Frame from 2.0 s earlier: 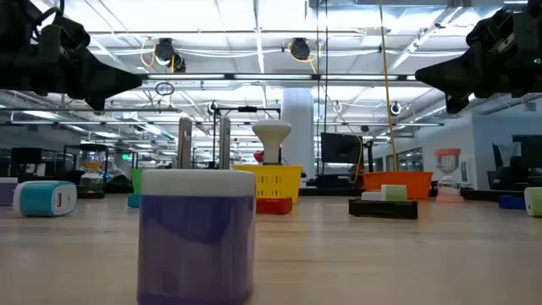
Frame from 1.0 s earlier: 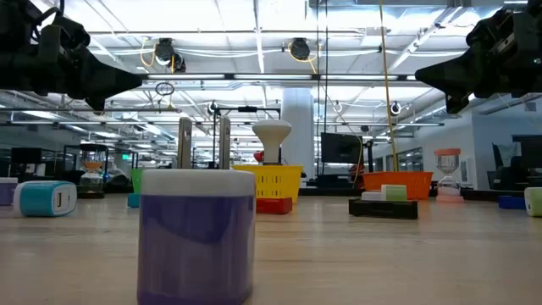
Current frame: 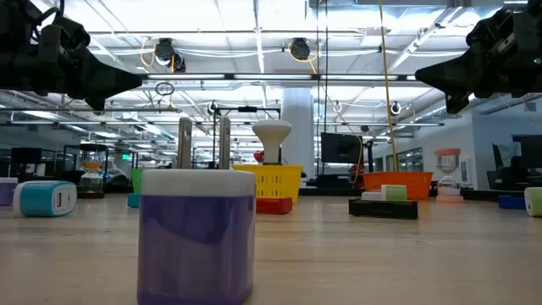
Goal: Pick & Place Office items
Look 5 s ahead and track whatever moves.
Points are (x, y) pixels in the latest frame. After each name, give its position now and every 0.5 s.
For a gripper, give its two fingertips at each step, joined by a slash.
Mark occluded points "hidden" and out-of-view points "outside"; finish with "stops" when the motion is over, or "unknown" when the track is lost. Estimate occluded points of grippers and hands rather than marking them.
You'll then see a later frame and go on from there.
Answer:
robot's left gripper: (142, 81)/(141, 79) (142, 81)/(141, 79) (142, 58)/(141, 54) (142, 67)/(142, 67) (131, 32)/(131, 31) (150, 63)/(151, 62) (153, 90)/(153, 90) (123, 118)/(130, 114) (108, 128)/(117, 124) (132, 130)/(134, 126) (154, 162)/(153, 159)

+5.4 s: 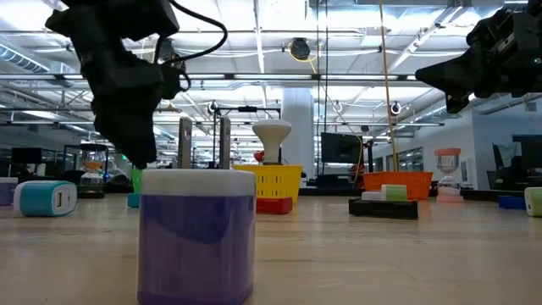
teal block: (147, 200) hidden hidden hidden hidden hidden (161, 136) (165, 143) hidden hidden hidden
robot's left gripper: (147, 168)/(156, 162) (144, 197)/(162, 198) (147, 197)/(151, 200) (171, 179)/(176, 183) (168, 183)/(173, 186) (163, 204)/(166, 212) (164, 155)/(168, 155) (164, 139)/(172, 138) (163, 166)/(172, 166) (171, 180)/(180, 180) (172, 181)/(184, 182)
robot's right gripper: (418, 95)/(417, 95) (418, 94)/(417, 95) (417, 94)/(417, 94) (417, 91)/(417, 91) (426, 86)/(426, 86) (426, 83)/(426, 84) (426, 82)/(426, 83) stops

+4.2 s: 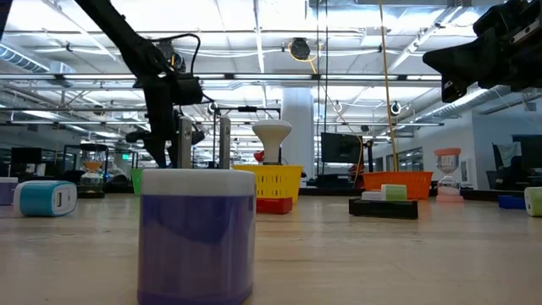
light green wall charger: (394, 192) (394, 192) (394, 192) (394, 192) (394, 192) (394, 192) (394, 192) (394, 192) (394, 192) (384, 190) (364, 188)
robot's left gripper: (167, 171)/(176, 171) (171, 182)/(181, 182) (175, 171)/(187, 172) (173, 164)/(189, 164) (206, 129)/(209, 129) (210, 96)/(210, 95) (204, 101)/(204, 99) stops
robot's right gripper: (426, 79)/(425, 79) (426, 79)/(425, 79) (426, 78)/(426, 79) (426, 78)/(426, 79) (423, 63)/(423, 63) (387, 100)/(387, 100) (384, 136)/(387, 141) (386, 164)/(392, 166) (387, 189)/(392, 190) (386, 201)/(388, 201) (329, 181)/(332, 180)

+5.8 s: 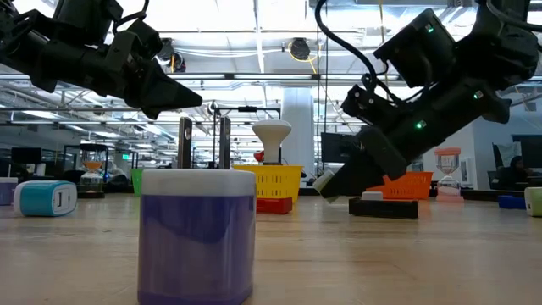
light green wall charger: (329, 186) (331, 191) (312, 169) (307, 160) (300, 172) (293, 184) (294, 185) (302, 194) stops
robot's left gripper: (202, 100)/(202, 98) (202, 101)/(202, 99) (240, 143)/(240, 142) (268, 162)/(269, 162) (265, 165)/(265, 165) (277, 174)/(278, 173) (277, 172)/(279, 172) (280, 167)/(281, 167) (240, 119)/(240, 118) (207, 134)/(207, 132) (208, 121)/(208, 120)
robot's right gripper: (322, 197)/(326, 194) (325, 200)/(328, 198) (304, 175)/(307, 175) (298, 168)/(301, 169) (285, 190)/(288, 190) (286, 192)/(289, 192) (287, 194)/(290, 194) (287, 193)/(292, 193) (303, 144)/(310, 148) (319, 147)/(322, 148) (303, 164)/(317, 169)

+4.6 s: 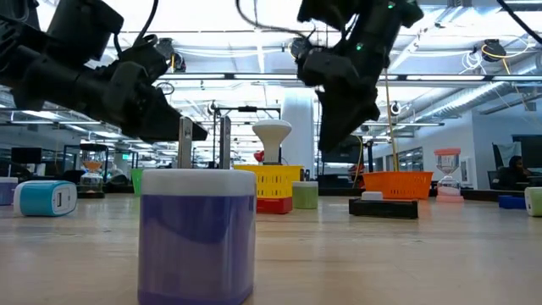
light green wall charger: (305, 195) (305, 195) (305, 195) (301, 185) (289, 137) (284, 157) hidden hidden hidden hidden hidden
robot's left gripper: (207, 134)/(207, 133) (201, 117)/(201, 115) (180, 117)/(180, 115) stops
robot's right gripper: (322, 154)/(326, 156) (302, 165)/(317, 169) (295, 187)/(311, 188) (295, 203)/(305, 202) (286, 135)/(294, 140) (271, 161)/(277, 162) (265, 180)/(268, 179) (270, 187)/(273, 185) (271, 192)/(275, 187) (269, 189)/(274, 184) (268, 158)/(271, 156)

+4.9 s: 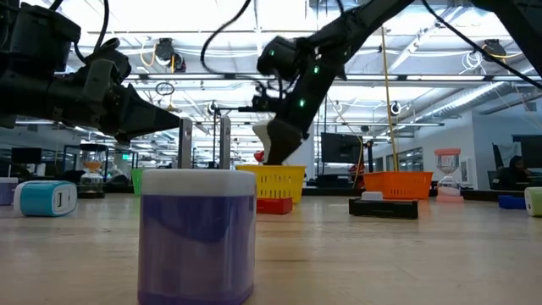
pink hourglass: (448, 175) (448, 175) (448, 175) (448, 175) (448, 175) (448, 175) (448, 175) (448, 175) (448, 175) (435, 174) (412, 171)
robot's left gripper: (180, 120)/(180, 119) (180, 121)/(180, 120) (180, 119)/(180, 118) (202, 116)/(202, 115) (212, 114)/(212, 113) stops
robot's right gripper: (266, 167)/(270, 164) (283, 142)/(284, 142) (309, 127)/(309, 127) (347, 104)/(347, 104) (390, 100)/(391, 100) (438, 119)/(448, 120) (443, 134)/(463, 132) (434, 151)/(457, 147) (430, 168)/(449, 164) (429, 162)/(442, 162) (382, 119)/(394, 120)

